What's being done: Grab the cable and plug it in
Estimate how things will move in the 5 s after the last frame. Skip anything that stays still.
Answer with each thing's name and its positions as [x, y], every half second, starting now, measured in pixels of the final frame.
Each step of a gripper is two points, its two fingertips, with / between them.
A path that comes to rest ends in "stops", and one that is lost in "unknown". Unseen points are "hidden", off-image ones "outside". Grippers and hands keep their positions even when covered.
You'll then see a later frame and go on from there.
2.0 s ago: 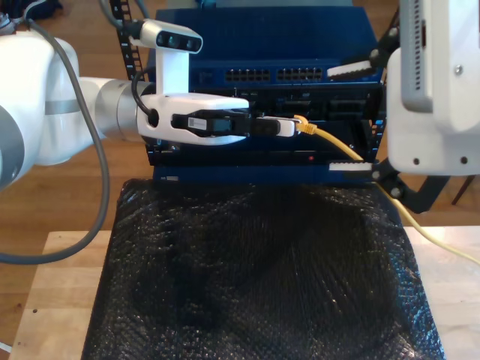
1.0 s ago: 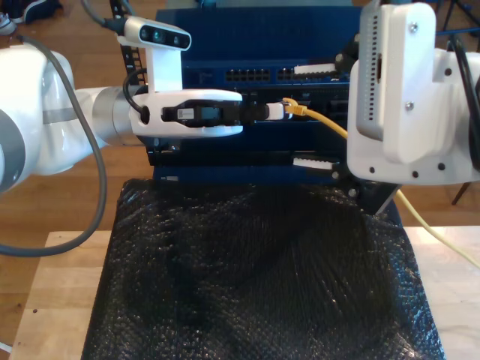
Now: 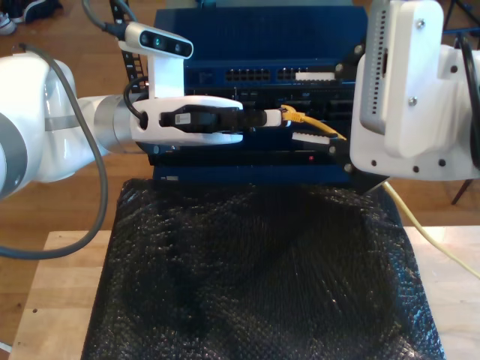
yellow ethernet cable: [377, 174] [376, 179] [376, 177] [376, 178] [379, 173] [382, 171] [383, 170] [385, 168] stops
left gripper: [281, 118]/[289, 117] [280, 116]/[289, 115] [277, 112]/[287, 112] [277, 112]/[287, 112] [277, 113]/[287, 112] [277, 113]/[287, 112] [277, 113]/[287, 112] [277, 113]/[287, 112] [277, 113]/[287, 112] [267, 111]/[291, 111] [248, 95]/[293, 97]
right gripper: [296, 77]/[293, 135] [284, 84]/[282, 142] [283, 88]/[281, 139] [283, 89]/[281, 135] [282, 95]/[281, 130] [283, 95]/[281, 128] [283, 96]/[282, 126] [283, 97]/[282, 124] [283, 99]/[282, 122] [283, 104]/[281, 125] [283, 105]/[281, 125]

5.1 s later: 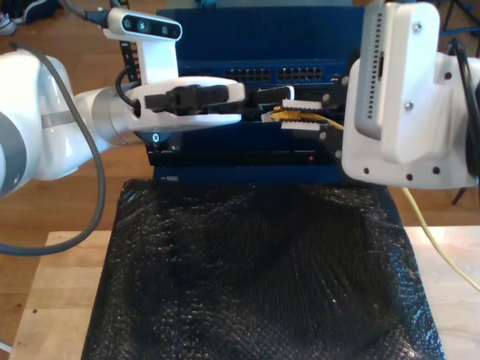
yellow ethernet cable: [387, 165] [396, 157] [414, 150] [437, 144] [443, 150] [443, 161] [440, 173] [433, 187] [431, 196] [431, 205] [430, 204]
left gripper: [244, 92]/[293, 93] [220, 89]/[245, 89] [178, 125]/[187, 119] [127, 165]/[136, 143] [70, 212]/[84, 170] outside outside outside outside outside outside
right gripper: [283, 105]/[281, 124] [297, 94]/[295, 114] [331, 96]/[328, 113] [373, 107]/[369, 122] [385, 124]/[383, 138] [391, 143]/[390, 154] [391, 160]/[390, 169] [383, 174]/[383, 183] [381, 183]/[381, 192] [381, 191]/[380, 200] [380, 188]/[379, 197]

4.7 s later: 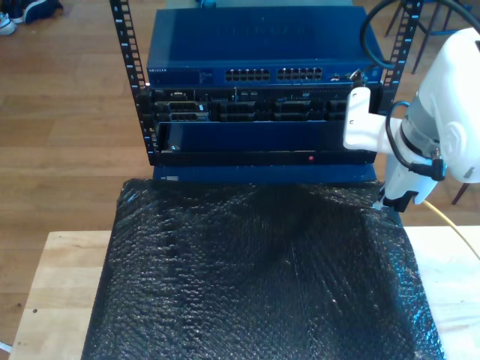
yellow ethernet cable: [431, 206] [429, 202] [430, 223] [425, 206] [415, 201] [411, 214] [411, 220] [410, 224] [406, 206] [402, 186] [401, 174]
right gripper: [380, 192]/[379, 201] [379, 186]/[379, 195] [379, 205]/[378, 214] [367, 169]/[365, 179] [353, 160]/[351, 169] [339, 159]/[337, 168] [334, 162]/[333, 171] [329, 162]/[328, 171] [322, 140]/[321, 149] [318, 115]/[317, 123] [322, 95]/[319, 102]

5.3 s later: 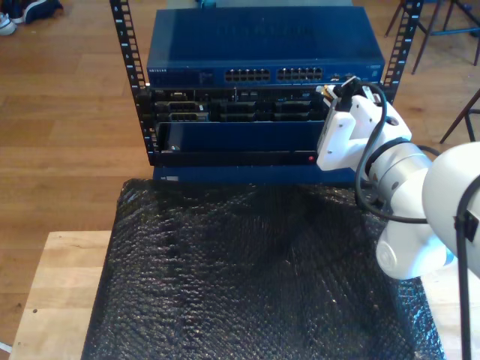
yellow ethernet cable: [401, 169] [399, 167] [397, 161] [396, 161] [389, 159] [386, 159] [384, 158] [382, 158] [380, 161] [378, 163] [376, 163]
right gripper: [326, 87]/[322, 92] [326, 83]/[321, 88] [328, 76]/[322, 84] [335, 77]/[330, 84] [329, 78]/[325, 84] [329, 76]/[325, 83] [330, 76]/[327, 83] [328, 75]/[325, 82] [326, 76]/[324, 83] [325, 76]/[323, 83] [325, 72]/[323, 78]

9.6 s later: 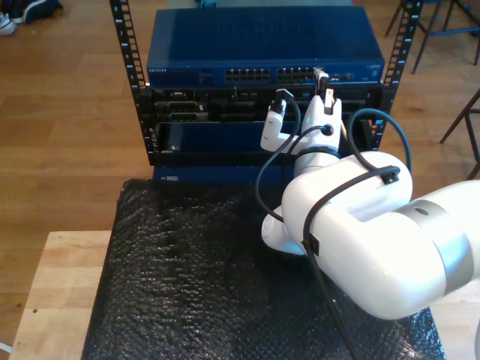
yellow ethernet cable: [372, 164] [372, 164] [372, 164] [372, 165] [371, 165] [371, 165] [371, 164] [370, 166] [370, 169] [370, 172] [370, 176]
right gripper: [323, 73]/[319, 79] [323, 74]/[319, 80] [322, 74]/[319, 80] [321, 72]/[318, 79] [321, 71]/[318, 78] [320, 70]/[318, 76] [320, 68]/[317, 75] [321, 68]/[318, 76] [324, 66]/[319, 81] [329, 67]/[321, 89] [335, 70]/[326, 98]

